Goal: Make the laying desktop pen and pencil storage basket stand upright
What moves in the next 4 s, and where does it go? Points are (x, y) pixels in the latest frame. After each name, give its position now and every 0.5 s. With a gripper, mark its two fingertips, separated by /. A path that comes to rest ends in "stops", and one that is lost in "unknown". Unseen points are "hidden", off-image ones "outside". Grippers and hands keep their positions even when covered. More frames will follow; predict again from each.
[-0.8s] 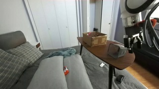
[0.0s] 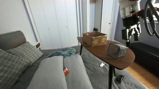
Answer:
gray mesh pen holder: (118, 51) (118, 51) (117, 50) (115, 50) (113, 49) (112, 48) (112, 48) (113, 48) (114, 48)
gripper: (136, 41)/(129, 45) (125, 37)/(118, 43) (121, 39)/(114, 47) (119, 43)/(114, 48) (116, 43)/(115, 44) (115, 43)/(115, 43) (116, 44)/(115, 45) (119, 44)/(113, 46) (121, 32)/(111, 35)

